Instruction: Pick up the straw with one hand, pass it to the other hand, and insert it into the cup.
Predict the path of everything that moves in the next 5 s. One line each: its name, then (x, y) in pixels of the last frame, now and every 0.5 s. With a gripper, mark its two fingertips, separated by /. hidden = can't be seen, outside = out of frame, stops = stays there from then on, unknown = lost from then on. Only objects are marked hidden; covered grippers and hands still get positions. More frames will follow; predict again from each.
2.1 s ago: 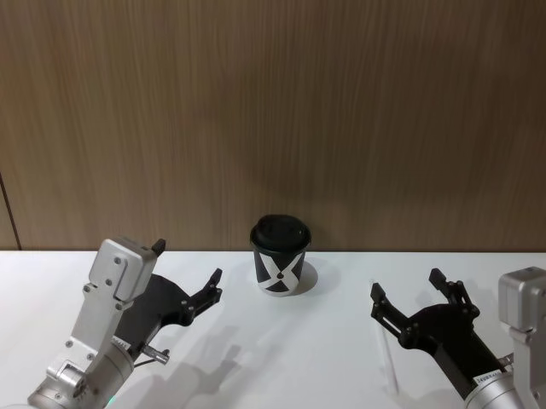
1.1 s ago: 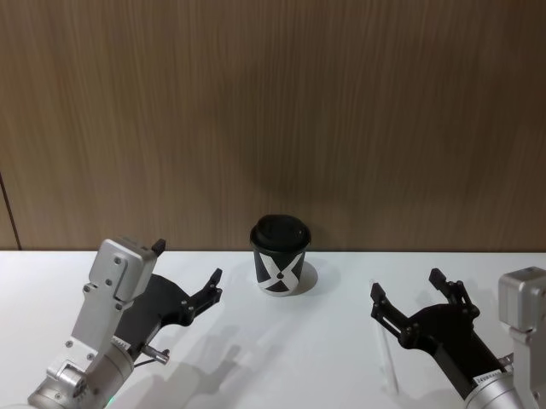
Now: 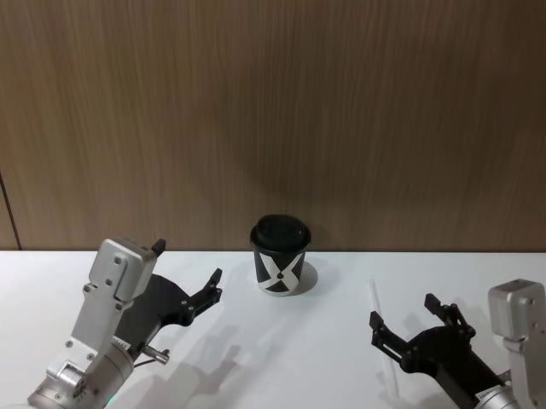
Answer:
white plastic straw: (383, 337) (383, 337) (383, 337) (383, 337) (383, 337) (383, 337) (383, 337) (382, 337) (380, 337) (377, 337) (351, 334)
robot's right gripper: (376, 315)/(429, 297) (364, 339)/(415, 319) (359, 364)/(407, 340) (361, 371)/(409, 350) (362, 375)/(409, 355) (357, 374)/(403, 355) (354, 367)/(400, 351) (354, 370)/(399, 354) (357, 371)/(398, 355) (367, 368)/(388, 360) (379, 366)/(382, 365)

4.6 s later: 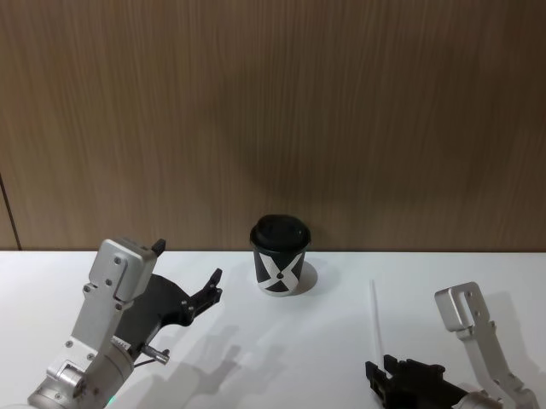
white plastic straw: (377, 337) (351, 334) (359, 329) (381, 308) (406, 270) (418, 238) (400, 221) (369, 226) (335, 245) (313, 262) (304, 271)
robot's left gripper: (163, 242)/(217, 271) (163, 241)/(217, 271) (163, 241)/(217, 271) (163, 242)/(217, 271) (163, 241)/(217, 271) (163, 241)/(217, 271) (163, 241)/(217, 271) (163, 241)/(217, 271) (163, 241)/(217, 271) (169, 235)/(222, 269) (156, 223)/(209, 261)
robot's right gripper: (370, 367)/(386, 361) (380, 366)/(381, 365) (382, 364)/(384, 363) (411, 345)/(412, 344) (445, 315)/(447, 314) (457, 288)/(459, 287) (448, 273)/(449, 271) (427, 278)/(428, 276) (403, 298)/(404, 295) (389, 315)/(389, 312) (386, 321)/(386, 318)

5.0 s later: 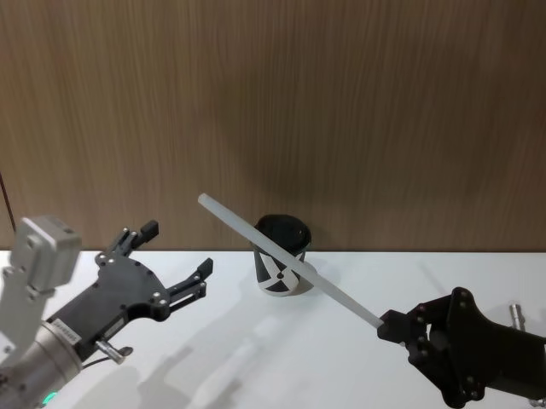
robot's left gripper: (156, 223)/(209, 261) (147, 219)/(197, 261) (163, 224)/(207, 274) (185, 215)/(226, 274) (219, 211)/(258, 282) (229, 212)/(266, 289) (241, 195)/(279, 272) (252, 189)/(289, 265) (261, 194)/(290, 252) (268, 211)/(278, 233) (268, 221)/(271, 227)

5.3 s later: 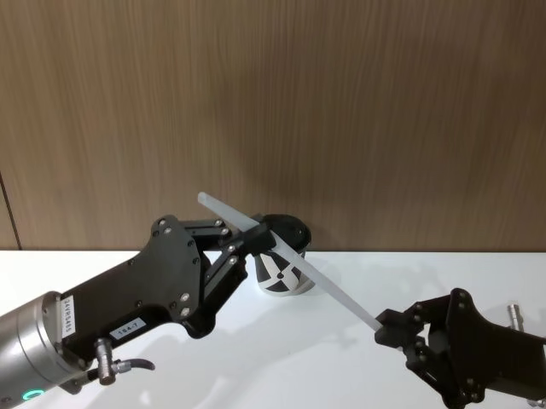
white plastic straw: (302, 268) (294, 249) (286, 231) (276, 200) (265, 162) (254, 124) (272, 138) (282, 150) (283, 157) (287, 163) (288, 167)
robot's left gripper: (267, 222)/(268, 226) (267, 223)/(268, 225) (265, 207)/(266, 210) (262, 174)/(264, 176) (252, 127)/(254, 129) (252, 97)/(254, 98) (270, 110)/(272, 111) (282, 121)/(283, 122) (281, 128)/(282, 129) (287, 134)/(288, 135) (288, 138)/(289, 139)
robot's right gripper: (384, 326)/(384, 318) (378, 345)/(379, 297) (379, 367)/(380, 279) stops

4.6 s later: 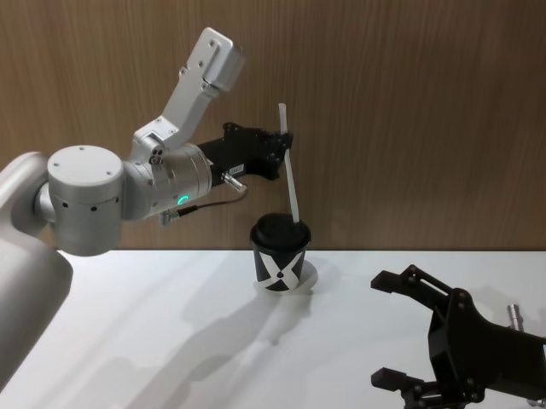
white plastic straw: (288, 164) (288, 168) (293, 177) (294, 203) (300, 217) (304, 220) stops
robot's left gripper: (288, 135)/(289, 136) (288, 139)/(289, 140) (293, 149)/(294, 150) (293, 151)/(295, 152) (287, 145)/(307, 159) (279, 139)/(316, 165) (272, 140)/(313, 171) (270, 145)/(310, 180) (269, 142)/(309, 181) (260, 133)/(302, 173) (249, 137)/(293, 178)
robot's right gripper: (379, 370)/(381, 277) (379, 370)/(381, 277) (379, 370)/(381, 277) (379, 370)/(381, 277) (379, 370)/(381, 277) (379, 370)/(381, 277) (376, 347)/(379, 255) (369, 284)/(378, 200) (349, 237)/(367, 169) (335, 223)/(366, 166) (337, 213)/(378, 163)

